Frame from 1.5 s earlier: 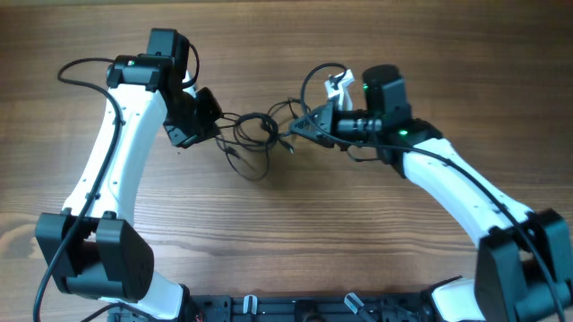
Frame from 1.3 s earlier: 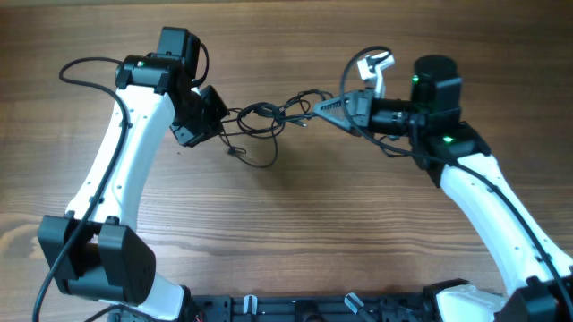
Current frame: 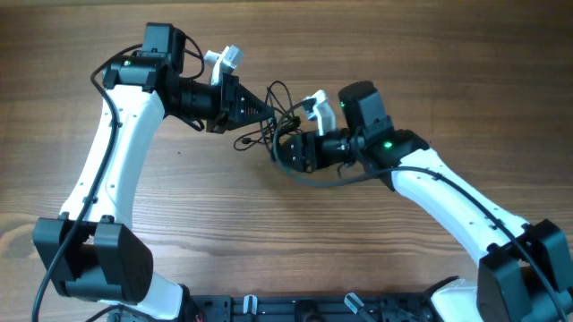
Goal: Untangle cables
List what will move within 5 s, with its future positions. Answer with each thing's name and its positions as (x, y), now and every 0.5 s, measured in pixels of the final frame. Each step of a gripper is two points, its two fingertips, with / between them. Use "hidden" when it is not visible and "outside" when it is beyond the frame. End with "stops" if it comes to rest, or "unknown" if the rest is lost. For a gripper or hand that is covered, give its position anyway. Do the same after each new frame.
tangled black cables: (276, 123) (271, 129) (265, 135) (263, 138) (263, 142) (265, 143) (274, 146) (267, 152) (266, 154) (269, 154) (272, 154)
robot's left gripper: (272, 113)/(272, 113) (229, 120)/(229, 120) (236, 120)/(236, 120) (232, 123)/(232, 123) (270, 119)/(270, 119) (267, 119)/(267, 119) (261, 128)/(262, 128) (248, 126)/(248, 126) (258, 143)/(258, 143) (261, 149)/(261, 149) (223, 148)/(237, 139)
robot's right gripper: (273, 155)/(291, 151) (280, 150)/(281, 150) (333, 116)/(355, 126) (329, 122)/(364, 137) (329, 122)/(364, 137) (329, 122)/(364, 137) (329, 122)/(364, 137) (320, 118)/(352, 134) (266, 179)/(286, 161) (268, 152)/(276, 150) (278, 144)/(278, 144)

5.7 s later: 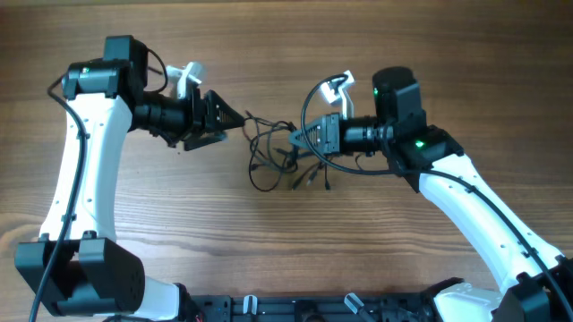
tangled black cables: (279, 153) (269, 158) (282, 157) (282, 158) (289, 152) (283, 136) (277, 143) (270, 151) (255, 175) (251, 179) (312, 151)
robot's left gripper: (226, 135)/(242, 122) (256, 138)/(268, 134) (222, 132)/(243, 123) (256, 141)/(272, 138) (264, 138)/(265, 137) (231, 137)/(231, 137) (228, 121)/(228, 121) (266, 129)/(266, 129) (247, 150)/(247, 150) (252, 148)/(252, 148) (229, 136)/(229, 136)
robot's right gripper: (290, 138)/(291, 138) (275, 141)/(275, 141) (288, 146)/(288, 146) (284, 143)/(284, 143) (279, 140)/(279, 140) (335, 124)/(335, 124) (369, 136)/(376, 139) (281, 173)/(299, 160) (276, 160)/(298, 134) (260, 191)/(266, 179) (299, 154)/(300, 154)

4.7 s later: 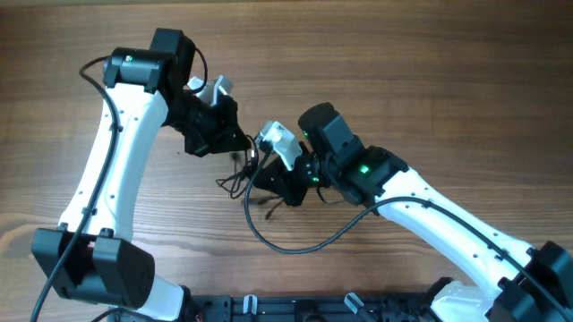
tangled black cables: (250, 179) (354, 132) (276, 154) (276, 155) (278, 154) (278, 154) (279, 154) (279, 153) (280, 149) (295, 144) (298, 143)
robot's left gripper: (248, 146)/(248, 146) (215, 132)/(215, 132) (231, 137)/(256, 118) (225, 146)/(260, 130) (221, 146)/(255, 129) (219, 148)/(256, 130) (222, 148)/(259, 131) (222, 149)/(259, 132) (222, 148)/(259, 132) (202, 146)/(240, 123) (202, 146)/(241, 123)
robot's right gripper: (256, 182)/(256, 181) (359, 130)/(361, 130) (286, 142)/(286, 142) (281, 139)/(281, 139) (279, 137)/(279, 137) (279, 137)/(279, 137) (279, 137)/(279, 137) (279, 136)/(279, 136) (279, 132)/(279, 133) (301, 124)/(302, 125) (301, 124)/(302, 125)

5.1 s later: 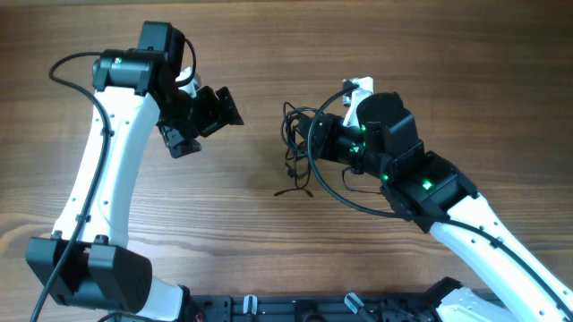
tangled black cables: (298, 143) (296, 142) (296, 142) (296, 141) (296, 140) (295, 140) (295, 140) (295, 140) (295, 140) (287, 140) (278, 141)
robot's left gripper: (202, 146)/(241, 123) (202, 147)/(241, 123) (202, 147)/(241, 123) (202, 147)/(241, 123) (202, 147)/(241, 124) (202, 147)/(241, 124) (202, 147)/(241, 124) (202, 147)/(241, 124) (202, 147)/(241, 124) (202, 145)/(240, 122) (222, 138)/(254, 119)
robot's right gripper: (301, 124)/(301, 124) (299, 124)/(300, 124) (299, 124)/(300, 124) (299, 123)/(299, 123) (299, 123)/(299, 123) (298, 121)/(299, 121) (298, 121)/(298, 122) (298, 121)/(298, 121) (298, 121)/(298, 121) (297, 121)/(298, 121) (284, 122)/(285, 122)

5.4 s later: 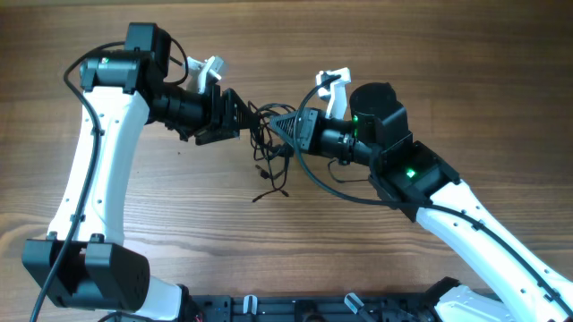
tangled black cables: (271, 142) (269, 145) (267, 148) (272, 135) (343, 139) (301, 132) (288, 124) (292, 124) (292, 131) stops
robot's left gripper: (239, 132)/(257, 123) (235, 122)/(246, 110) (242, 118)/(247, 111) (238, 101)/(238, 101) (188, 85)/(188, 85) (222, 121)/(233, 102) (275, 122)/(281, 117) (276, 110)/(282, 106) (280, 114)/(288, 109) (286, 120)/(293, 115) (256, 108)/(256, 108)
robot's right gripper: (272, 122)/(273, 122) (268, 128)/(269, 128) (265, 132)/(266, 132) (291, 131)/(291, 131) (362, 131)/(362, 131) (302, 112)/(302, 112) (288, 116)/(288, 116) (285, 121)/(286, 121) (280, 123)/(280, 123) (278, 123)/(278, 123) (288, 130)/(289, 130)

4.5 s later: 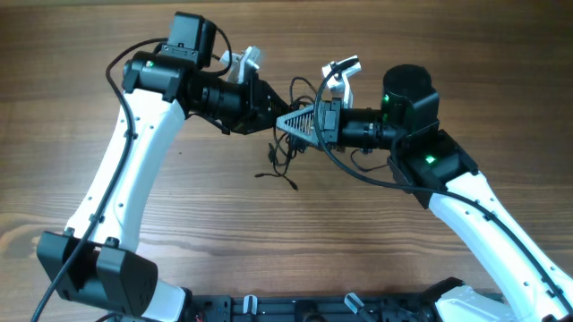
tangled black cables: (290, 132) (292, 135) (289, 156) (291, 175) (292, 171) (257, 150) (232, 133) (233, 135) (236, 138) (219, 149) (238, 148)
robot's left gripper: (286, 120)/(293, 115) (256, 108)/(256, 108) (212, 116)/(227, 88) (207, 133)/(231, 112) (206, 145)/(236, 126) (229, 135)/(246, 125) (224, 116)/(225, 116) (222, 109)/(222, 109) (223, 114)/(223, 114) (144, 136)/(144, 136) (219, 110)/(219, 110)
robot's right gripper: (278, 123)/(278, 123) (288, 130)/(289, 130) (277, 129)/(279, 129) (300, 153)/(330, 157) (313, 190)/(332, 183) (252, 142)/(252, 142) (296, 149)/(297, 149) (254, 126)/(273, 127) (244, 131)/(244, 131) (298, 90)/(298, 90) (247, 135)/(270, 138)

